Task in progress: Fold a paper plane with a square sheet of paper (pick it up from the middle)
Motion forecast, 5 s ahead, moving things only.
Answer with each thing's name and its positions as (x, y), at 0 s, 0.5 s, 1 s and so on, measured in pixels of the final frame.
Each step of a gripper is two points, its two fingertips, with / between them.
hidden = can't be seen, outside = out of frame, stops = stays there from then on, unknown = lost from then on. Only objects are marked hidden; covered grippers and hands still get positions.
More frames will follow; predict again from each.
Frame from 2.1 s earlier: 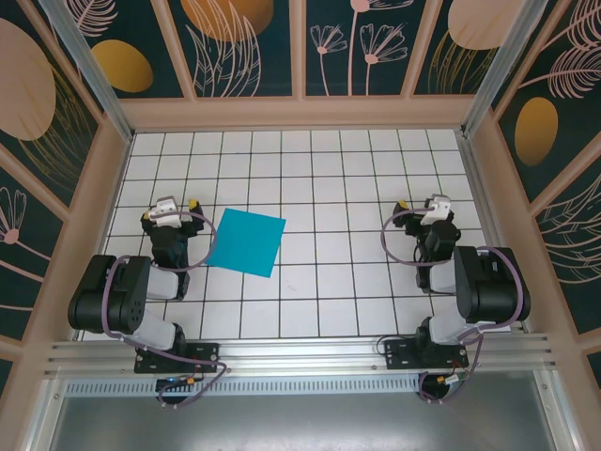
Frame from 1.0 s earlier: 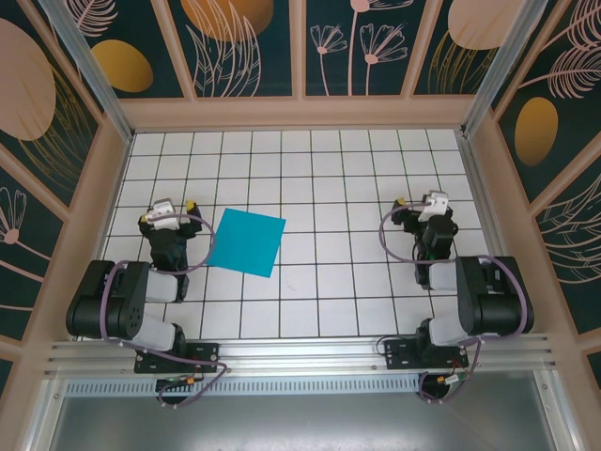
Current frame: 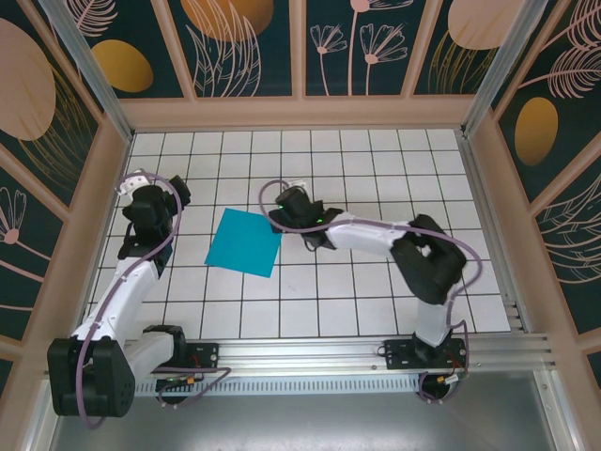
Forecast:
blue square paper sheet: (246, 241) (246, 241) (286, 240) (300, 238) (304, 236) (304, 236) (304, 236) (305, 236) (306, 236) (304, 233) (299, 224)
robot's left gripper: (141, 200)/(172, 181) (140, 203)/(170, 184) (141, 204)/(172, 185) (143, 204)/(174, 185) (147, 205)/(178, 188) (148, 205)/(178, 187) (148, 205)/(179, 188) (148, 205)/(179, 188) (151, 206)/(181, 189) (177, 205)/(201, 191) (219, 210)/(236, 199)
robot's right gripper: (279, 215)/(310, 208) (239, 230)/(267, 217) (270, 242)/(292, 223) (280, 227)/(309, 218) (287, 232)/(317, 229) (289, 234)/(318, 229) (295, 233)/(317, 229) (290, 232)/(319, 228) (294, 235)/(319, 230) (304, 229)/(310, 229) (299, 217)/(305, 219)

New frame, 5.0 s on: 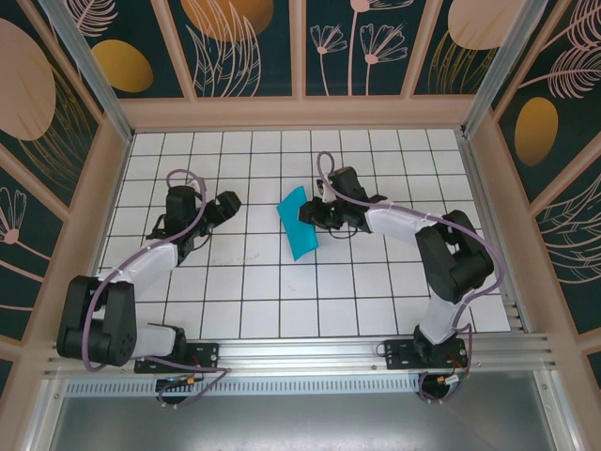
blue square paper sheet: (299, 224) (307, 227) (316, 231) stops
robot's left gripper: (218, 210)/(236, 199) (231, 213)/(249, 202) (239, 215)/(255, 205) (268, 212)/(281, 204) (293, 217)/(302, 212) (302, 210)/(307, 207) (299, 211)/(304, 207) (302, 211)/(307, 208) (305, 216)/(309, 214) (307, 219)/(310, 218) (307, 223)/(309, 222)
robot's right gripper: (299, 217)/(305, 219) (311, 224)/(327, 227) (321, 225)/(333, 227) (329, 225)/(338, 227) stops

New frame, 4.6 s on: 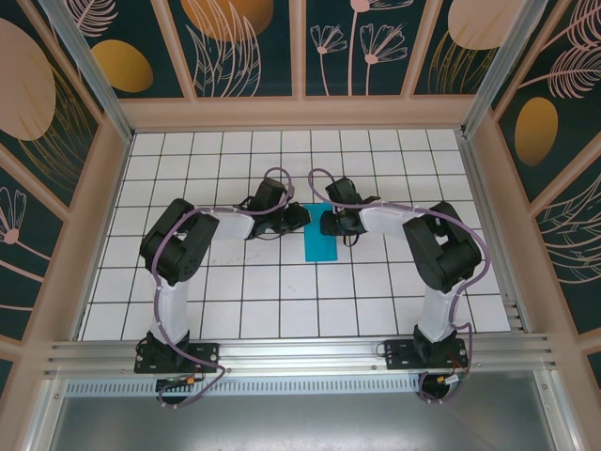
robot's left gripper: (307, 221)/(310, 219) (307, 223)/(309, 222) (307, 223)/(309, 221) (305, 222)/(308, 221) (305, 222)/(307, 221) (305, 222)/(307, 221) (305, 222)/(307, 221) (305, 217)/(309, 216) (301, 205)/(305, 204) (305, 211)/(308, 210) (307, 216)/(309, 215)

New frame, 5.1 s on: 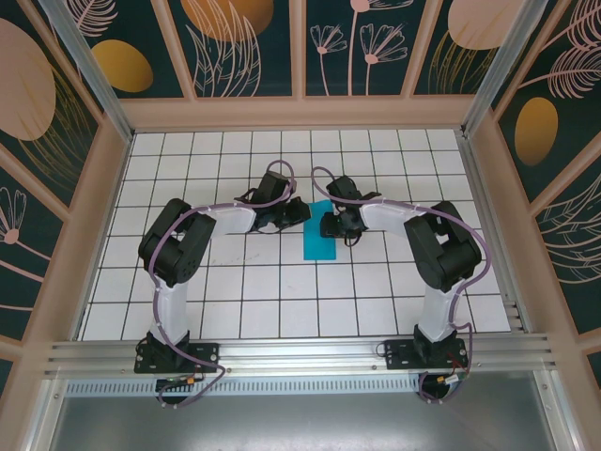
robot's right gripper: (327, 234)/(340, 234) (327, 234)/(340, 234) (327, 234)/(340, 234) (327, 234)/(341, 234) (326, 230)/(340, 231) (323, 216)/(326, 217) (321, 234)/(321, 234) (323, 239)/(323, 239) (330, 249)/(330, 249) (338, 259)/(338, 260) (326, 218)/(326, 218)

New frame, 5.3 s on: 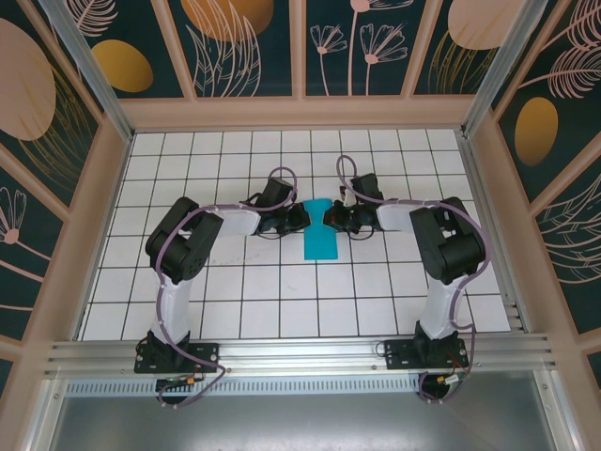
robot's right gripper: (324, 222)/(324, 222) (335, 221)/(335, 221) (324, 207)/(324, 207) (330, 209)/(331, 209) (337, 202)/(338, 202) (326, 222)/(326, 222) (330, 239)/(330, 239) (336, 250)/(336, 250) (332, 237)/(332, 237) (326, 248)/(326, 248) (331, 254)/(331, 254)

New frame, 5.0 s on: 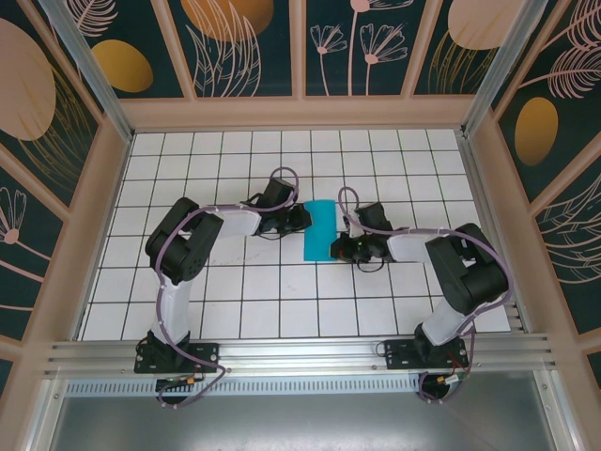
blue square paper sheet: (320, 230) (313, 234) (296, 227) stops
robot's left gripper: (306, 223)/(308, 223) (285, 201)/(291, 199) (255, 230)/(261, 226) (278, 232)/(280, 231) (295, 243)/(296, 243) (297, 248)/(297, 248) stops
robot's right gripper: (331, 254)/(331, 254) (314, 255)/(314, 255) (288, 245)/(288, 245) (308, 218)/(308, 218) (307, 235)/(307, 235) (305, 236)/(305, 236) (302, 236)/(302, 237) (301, 240)/(301, 240) (310, 222)/(310, 222) (319, 205)/(319, 205) (327, 200)/(327, 200)

